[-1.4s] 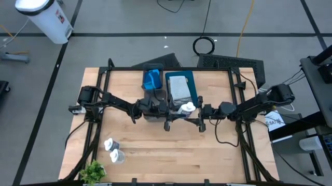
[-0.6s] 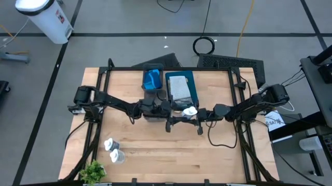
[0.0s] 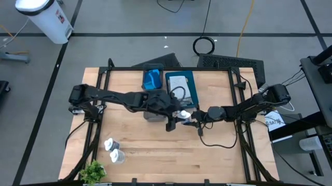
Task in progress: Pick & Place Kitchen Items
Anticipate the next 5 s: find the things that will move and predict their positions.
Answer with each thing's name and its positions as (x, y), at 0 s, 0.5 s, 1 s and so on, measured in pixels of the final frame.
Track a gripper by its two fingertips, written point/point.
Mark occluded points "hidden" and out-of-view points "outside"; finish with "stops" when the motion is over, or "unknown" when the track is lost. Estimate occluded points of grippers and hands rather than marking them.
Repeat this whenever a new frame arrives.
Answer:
white bottle with blue label: (184, 117) (177, 111) (171, 106) (164, 100) (160, 98) (156, 95) (152, 93) stops
robot's left gripper: (185, 109)/(185, 118) (186, 110)/(186, 118) (183, 109)/(183, 113) (164, 93)/(165, 97) (157, 87)/(158, 91) (153, 86)/(155, 90) (151, 83)/(155, 91) (141, 99)/(144, 110) (115, 126)/(120, 135) (103, 140)/(109, 143) (103, 141)/(109, 145)
robot's right gripper: (183, 122)/(183, 119) (183, 122)/(183, 120) (183, 122)/(183, 118) (185, 125)/(184, 115) (188, 127)/(186, 117) stops

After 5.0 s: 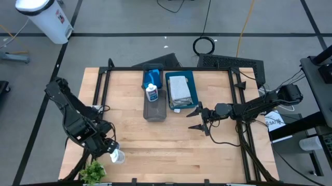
white bottle with blue label: (112, 145) (122, 139) (132, 134) (140, 129) hidden hidden hidden (172, 139) stops
robot's left gripper: (103, 141)/(109, 145) (104, 141)/(109, 143) (110, 129)/(113, 132) (137, 126)/(138, 130) (163, 134)/(163, 138) (170, 133)/(171, 141) (173, 123)/(173, 140) (163, 119)/(163, 135) (146, 110)/(145, 125) (145, 111)/(144, 125) (149, 112)/(150, 125)
robot's right gripper: (188, 126)/(186, 117) (188, 126)/(186, 117) (188, 126)/(186, 117) (188, 126)/(186, 116) (188, 126)/(186, 116) (188, 126)/(186, 117) (190, 133)/(188, 123) (189, 142)/(187, 132) (176, 147)/(175, 137) (167, 144)/(167, 135) (168, 141)/(168, 138)

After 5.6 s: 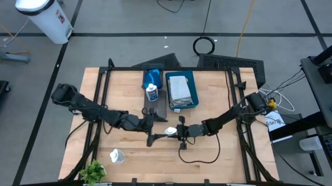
robot's left gripper: (168, 121)/(168, 134) (171, 122)/(172, 134) (172, 118)/(173, 128) (172, 120)/(173, 125) stops

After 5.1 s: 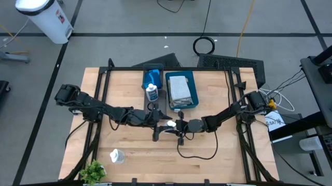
white bottle with blue label: (170, 126) (170, 126) (170, 126) (169, 121) (165, 111) (162, 101) (159, 96) stops
robot's left gripper: (173, 118)/(173, 126) (173, 118)/(173, 126) (173, 118)/(173, 125) (173, 118)/(174, 123) (173, 112)/(173, 117) (161, 94)/(163, 98) (159, 85)/(161, 89) (159, 88)/(161, 92) (159, 87)/(163, 94) (157, 92)/(162, 103) (133, 131)/(134, 142)
robot's right gripper: (166, 130)/(166, 128) (166, 130)/(166, 128) (166, 130)/(166, 128) (166, 132)/(167, 127) (181, 131)/(180, 119) (194, 129)/(193, 118) (197, 130)/(195, 119) stops

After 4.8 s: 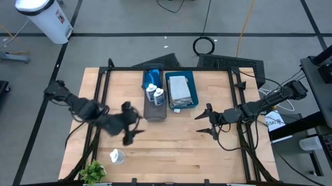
white bottle with pale label: (118, 156) (118, 156) (118, 156) (118, 156) (118, 156) (118, 156) (125, 154) (144, 148) (163, 142) (176, 138) (179, 134)
robot's left gripper: (145, 115)/(147, 127) (118, 144)/(121, 153) (113, 152)/(116, 158) (115, 150)/(117, 156) (112, 151)/(115, 155) (110, 152)/(116, 158) (115, 150)/(117, 153) (147, 144)/(148, 148) (167, 133)/(167, 137) (170, 132)/(170, 136) (171, 129)/(171, 140)
robot's right gripper: (197, 130)/(195, 119) (197, 130)/(195, 119) (197, 130)/(195, 119) (196, 130)/(195, 119) (196, 130)/(195, 119) (196, 130)/(195, 119) (196, 130)/(195, 119) (193, 132)/(191, 121) (184, 139)/(182, 130) (177, 145)/(175, 136) (179, 141)/(178, 138)

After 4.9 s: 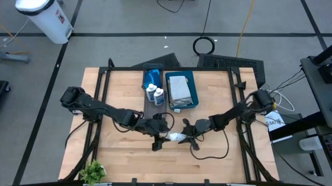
white bottle with pale label: (177, 137) (188, 123) (192, 122) (188, 123) (185, 124) (186, 124) (186, 124) (168, 113) (157, 107) stops
robot's left gripper: (171, 130)/(171, 139) (171, 116)/(173, 130) (183, 112)/(187, 125) (187, 109)/(189, 123) (186, 115)/(187, 126) (185, 116)/(186, 124) (185, 117)/(186, 122) (170, 107)/(172, 112) (158, 101)/(160, 104) (157, 98)/(160, 101) (157, 98)/(161, 103)
robot's right gripper: (177, 142)/(176, 139) (185, 128)/(185, 125) (190, 125)/(189, 122) (184, 128)/(183, 125) (182, 128)/(181, 125) (182, 129)/(181, 125) (182, 129)/(181, 125) (184, 129)/(184, 119) (187, 129)/(186, 119) stops

